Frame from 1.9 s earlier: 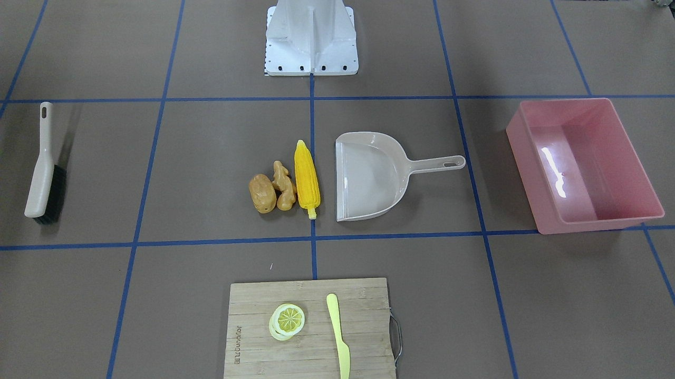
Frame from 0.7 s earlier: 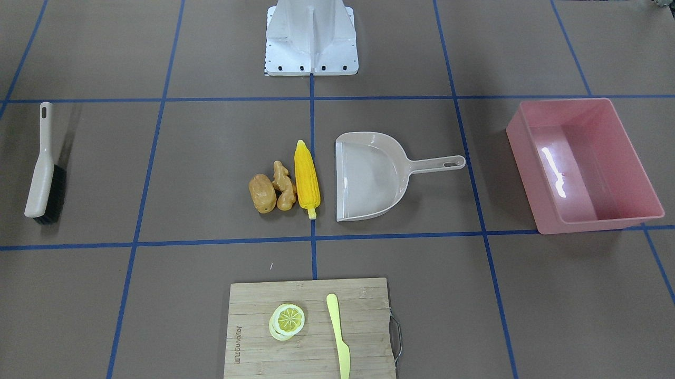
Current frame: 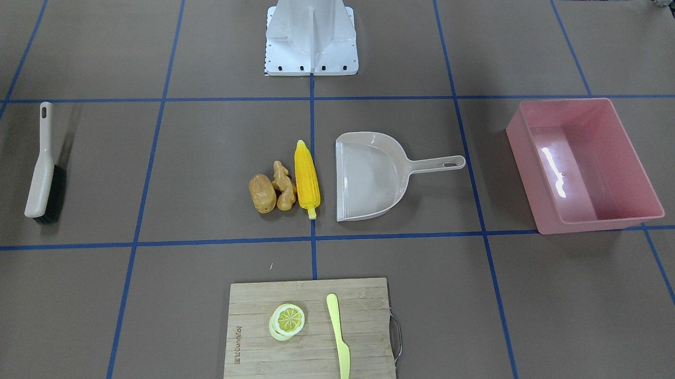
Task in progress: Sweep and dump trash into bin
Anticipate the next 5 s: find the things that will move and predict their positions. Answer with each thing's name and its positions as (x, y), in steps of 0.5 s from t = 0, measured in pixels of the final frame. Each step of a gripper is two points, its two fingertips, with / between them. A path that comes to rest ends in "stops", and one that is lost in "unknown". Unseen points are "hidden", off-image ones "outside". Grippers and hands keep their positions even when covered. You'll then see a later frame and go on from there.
white hand brush: (45, 174) (45, 174) (45, 174) (45, 174) (45, 174) (45, 174) (45, 174) (44, 174) (44, 174) (60, 176) (85, 180)
robot's left gripper: outside outside/(658, 146) (589, 162)/(550, 145) (566, 158)/(530, 133) (563, 161)/(538, 130) (572, 163)/(544, 133) (518, 162)/(498, 132) (484, 159)/(471, 129) (474, 164)/(462, 134) (466, 163)/(455, 133) (458, 171)/(447, 141)
robot's right gripper: outside outside outside (15, 127)/outside (43, 112)/(3, 116) (52, 117)/(13, 119) (62, 129)/(24, 131) (70, 133)/(34, 134) (66, 131)/(48, 132) stops

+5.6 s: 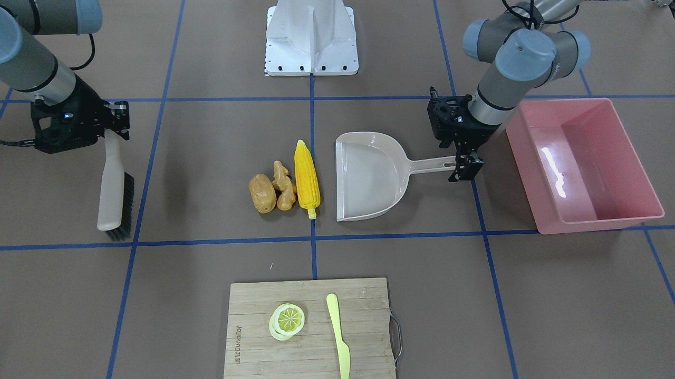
white hand brush: (115, 185) (152, 179) (189, 172) (219, 179) (247, 183) (274, 178) (301, 173) (321, 169) (330, 165) (340, 162) (304, 166)
yellow corn cob: (307, 179) (307, 179) (307, 179) (307, 179) (311, 176) (329, 167) (346, 157) (358, 152) (363, 153) stops
ginger root: (284, 185) (284, 185) (284, 185) (284, 185) (290, 184) (313, 178) (337, 173) (354, 170) (360, 172) stops
brown potato: (262, 194) (262, 194) (262, 194) (262, 194) (269, 193) (295, 189) (321, 185) (341, 185) (350, 190) (359, 196) (359, 197)
robot's left gripper: (451, 180)/(441, 150) (448, 182)/(439, 152) (443, 179)/(433, 150) (441, 178)/(432, 149) (441, 178)/(432, 148) (446, 177)/(436, 147) (448, 176)/(438, 146) (449, 176)/(439, 147) (451, 175)/(441, 147) (448, 173)/(441, 151) (443, 162)/(442, 161)
robot's right gripper: (128, 137)/(116, 139) (164, 124)/(152, 126) (184, 121)/(172, 122) (213, 137)/(202, 137) (243, 137)/(233, 137) (270, 137)/(260, 138) (296, 135)/(286, 136) (324, 128)/(314, 130) (341, 123)/(332, 124) (346, 119)/(336, 121) (350, 111)/(340, 113)

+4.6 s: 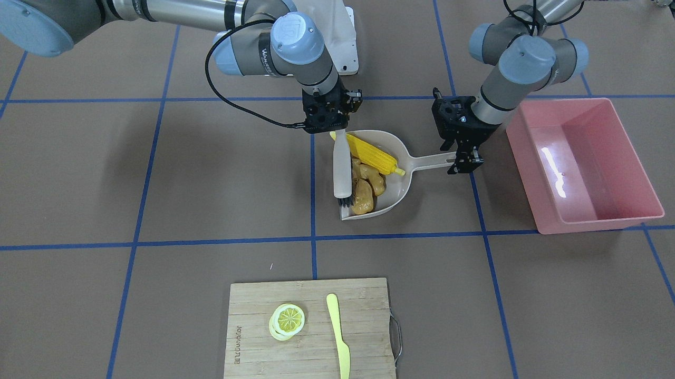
white hand brush: (342, 161) (295, 167) (247, 173) (171, 175) (119, 173) (96, 171) (79, 170) (79, 178) (85, 182) stops
white dustpan: (382, 173) (380, 172) (379, 172) (394, 160) (451, 142) (537, 123) (614, 110) (661, 118) (663, 116) (631, 109) (598, 102)
yellow corn cob: (369, 154) (365, 153) (362, 153) (374, 141) (429, 124) (513, 107) (587, 98) (633, 110) (633, 122) (613, 146) (591, 171)
ginger root: (368, 175) (364, 174) (361, 174) (374, 162) (431, 146) (519, 129) (597, 120) (644, 131) (647, 144) (626, 156) (604, 168)
brown potato: (361, 197) (359, 196) (357, 196) (374, 186) (440, 170) (539, 153) (623, 142) (665, 151) (660, 169) (627, 182) (594, 195)
robot's left gripper: (447, 172)/(441, 153) (442, 162)/(442, 162) (441, 162)/(441, 162) (446, 151)/(446, 151) (515, 125)/(515, 124) (605, 79)/(605, 79) (650, 66)/(650, 65) outside outside outside outside
robot's right gripper: (347, 118)/(337, 120) (347, 110)/(336, 112) (290, 117)/(279, 118) (201, 122)/(190, 123) (123, 122)/(111, 123) (101, 115)/(90, 116) (94, 126)/(83, 126) (93, 134)/(82, 134) (101, 137)/(90, 138) (108, 136)/(86, 138) (110, 133)/(72, 137)

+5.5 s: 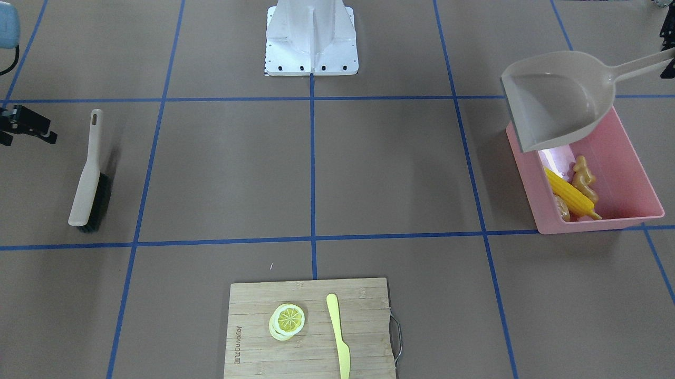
white dustpan: (567, 96) (478, 124) (416, 144) (394, 157) (397, 168) stops
robot's left gripper: (656, 72)/(656, 72) (545, 124)/(545, 124) (479, 146)/(479, 146) (455, 164)/(454, 152) (461, 171)/(456, 141) (538, 173)/(507, 146) (665, 142)/(621, 131) outside outside outside outside
robot's right gripper: (57, 140)/(16, 142) outside outside outside outside outside stops

